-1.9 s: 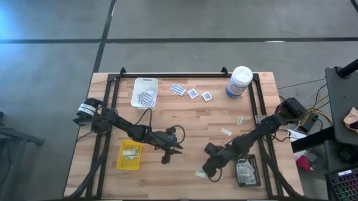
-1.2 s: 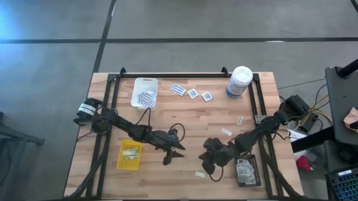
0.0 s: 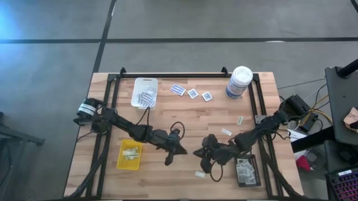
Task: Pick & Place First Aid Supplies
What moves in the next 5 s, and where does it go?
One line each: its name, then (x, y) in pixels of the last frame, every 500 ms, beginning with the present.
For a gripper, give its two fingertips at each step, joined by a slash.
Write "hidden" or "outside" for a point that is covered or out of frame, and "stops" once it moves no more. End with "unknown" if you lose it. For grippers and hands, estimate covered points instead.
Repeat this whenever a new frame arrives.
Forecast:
small pale bandage: (190, 154) (184, 151) (171, 144) (154, 147) (139, 149) (134, 151) stops
robot's left gripper: (188, 153)/(187, 153) (183, 151)/(183, 151) (167, 143)/(167, 143) (151, 148)/(151, 148) (135, 156)/(135, 156) (129, 153)/(129, 153) (131, 153)/(131, 153) (130, 151)/(131, 155) (140, 148)/(141, 152) (152, 130)/(154, 134) (160, 130)/(161, 134)
robot's right gripper: (194, 153)/(194, 153) (193, 153)/(194, 150) (193, 151)/(194, 148) (194, 146)/(195, 144) (194, 143)/(195, 141) (192, 136)/(193, 133) (191, 131)/(193, 127) (191, 135)/(192, 133) (191, 140)/(192, 138) (195, 132)/(197, 130) (199, 121)/(200, 120)

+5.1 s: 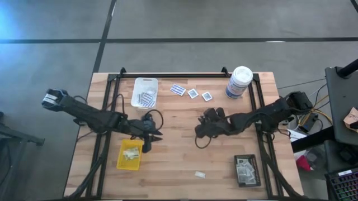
square wipe packet: (193, 93) hidden hidden hidden (193, 93) (192, 99) (187, 111) (180, 119) (174, 123) (170, 127) (169, 127)
robot's left gripper: (162, 134)/(162, 138) (165, 128)/(166, 132) (166, 112)/(167, 116) (163, 115)/(164, 119) (164, 115)/(165, 118) (166, 113)/(167, 117) (165, 116)/(166, 119) (159, 120)/(160, 123) (161, 124)/(162, 127) (159, 126)/(161, 128) (163, 129)/(165, 131)
robot's right gripper: (199, 119)/(200, 117) (194, 101)/(196, 100) (191, 89)/(193, 88) (191, 91)/(192, 90) (194, 93)/(195, 92) (193, 102)/(194, 101) (190, 113)/(191, 112) (187, 120)/(188, 119) (178, 125)/(179, 124) (172, 127)/(173, 126) (172, 127)/(172, 126)

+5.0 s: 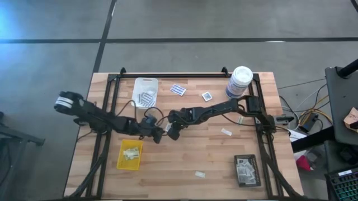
robot's left gripper: (163, 129)/(165, 131) (165, 132)/(167, 133) (163, 129)/(166, 131) (162, 128)/(165, 129) (163, 127)/(165, 128) (163, 127)/(165, 129) (164, 129)/(166, 130) (166, 129)/(166, 129) (166, 129)/(166, 129) (167, 128)/(167, 128) (174, 128)/(174, 128)
robot's right gripper: (172, 127)/(172, 126) (172, 127)/(173, 126) (172, 127)/(172, 126) (172, 127)/(172, 126) (171, 127)/(171, 126) (170, 127)/(170, 126) (169, 127)/(170, 126) (169, 127)/(170, 126) (171, 127)/(171, 126) (180, 121)/(181, 120) (189, 130)/(190, 128)

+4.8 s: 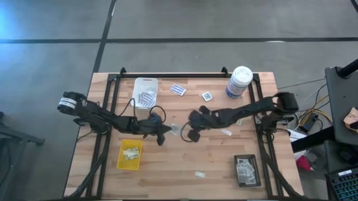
square wipe packet: (175, 130) (178, 128) (180, 129) (181, 129) (182, 128) (182, 127) (191, 128) (202, 130) hidden hidden hidden
robot's left gripper: (171, 128)/(171, 128) (175, 127)/(175, 127) (176, 128)/(176, 128) (177, 127)/(177, 127) (177, 126)/(177, 126) (177, 126)/(177, 127) (175, 127)/(176, 131) (175, 131)/(175, 135) stops
robot's right gripper: (188, 124)/(189, 123) (187, 136)/(187, 135) (185, 136)/(186, 134) (183, 132)/(184, 127) (183, 127)/(183, 126) (183, 127)/(183, 127) (191, 127)/(191, 127) (211, 134)/(211, 134) (233, 151)/(233, 151) (245, 164)/(245, 164) (247, 166)/(247, 166)

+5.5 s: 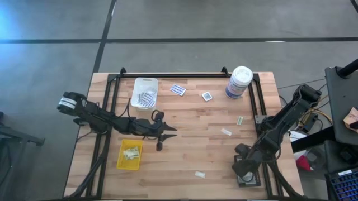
robot's right gripper: (244, 171)/(244, 171) (246, 174)/(247, 172) (241, 167)/(243, 165) (223, 139)/(224, 137) (216, 119)/(219, 116) (213, 119)/(215, 117) (209, 109)/(210, 107) (214, 127)/(215, 127) (225, 133)/(225, 133) (231, 135)/(232, 134) (230, 135)/(231, 135)

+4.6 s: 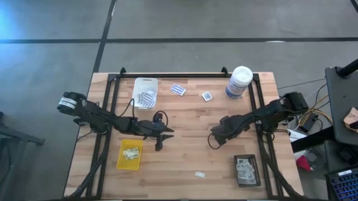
robot's left gripper: (174, 131)/(174, 136) (177, 133)/(177, 137) (184, 135)/(184, 139) (186, 136)/(187, 139) (186, 132)/(187, 135) (186, 130)/(187, 133) (189, 129)/(192, 133) (190, 129)/(194, 133) (192, 130)/(195, 133) stops
robot's right gripper: (231, 135)/(231, 134) (230, 135)/(230, 135) (219, 135)/(220, 135) (211, 136)/(212, 136) (207, 136)/(207, 136) (202, 135)/(203, 135) (201, 134)/(201, 134) stops

